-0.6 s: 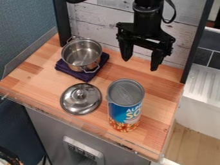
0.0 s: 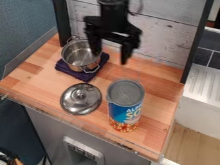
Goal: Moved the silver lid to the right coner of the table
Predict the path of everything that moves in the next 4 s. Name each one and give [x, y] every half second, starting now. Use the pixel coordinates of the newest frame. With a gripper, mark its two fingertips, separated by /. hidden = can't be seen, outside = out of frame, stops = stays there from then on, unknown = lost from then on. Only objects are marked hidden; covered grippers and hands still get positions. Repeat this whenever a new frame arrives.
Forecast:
silver pot lid: [81, 99] [81, 99] [81, 99] [80, 99] [73, 99] [78, 72] [125, 62] [132, 68] [140, 75]
black robot gripper: [96, 55]/[123, 64] [82, 71]/[107, 80] [67, 86]/[91, 95] [66, 95]/[82, 101] [64, 96]/[74, 100] [68, 70]/[79, 74] [118, 60]/[128, 63] [123, 65]/[136, 70] [128, 69]/[145, 76]

